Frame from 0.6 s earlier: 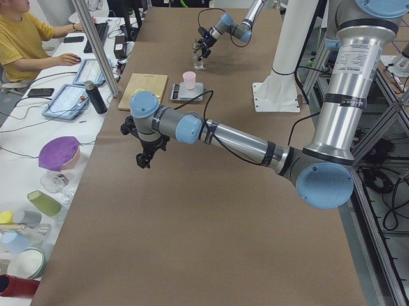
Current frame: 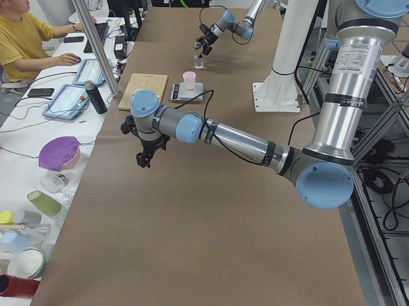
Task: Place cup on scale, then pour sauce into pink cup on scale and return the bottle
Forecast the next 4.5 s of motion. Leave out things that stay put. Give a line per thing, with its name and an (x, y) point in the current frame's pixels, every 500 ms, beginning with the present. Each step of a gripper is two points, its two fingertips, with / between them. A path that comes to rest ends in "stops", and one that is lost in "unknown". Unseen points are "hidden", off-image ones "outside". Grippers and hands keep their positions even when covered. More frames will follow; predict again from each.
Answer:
robot's left gripper: (148, 166)/(163, 150) (149, 166)/(163, 151) (149, 167)/(163, 151) (149, 168)/(164, 152) (150, 170)/(164, 154) (150, 177)/(164, 160) (150, 202)/(164, 182) (151, 232)/(164, 208) (160, 240)/(171, 215) (167, 245)/(175, 218)
robot's right gripper: (199, 57)/(194, 49) (200, 56)/(196, 49) (201, 57)/(197, 50) (206, 56)/(201, 49) (209, 52)/(205, 45) (206, 43)/(202, 36) (199, 32)/(196, 26) (188, 17)/(188, 13) (178, 7)/(178, 1) (180, 2)/outside

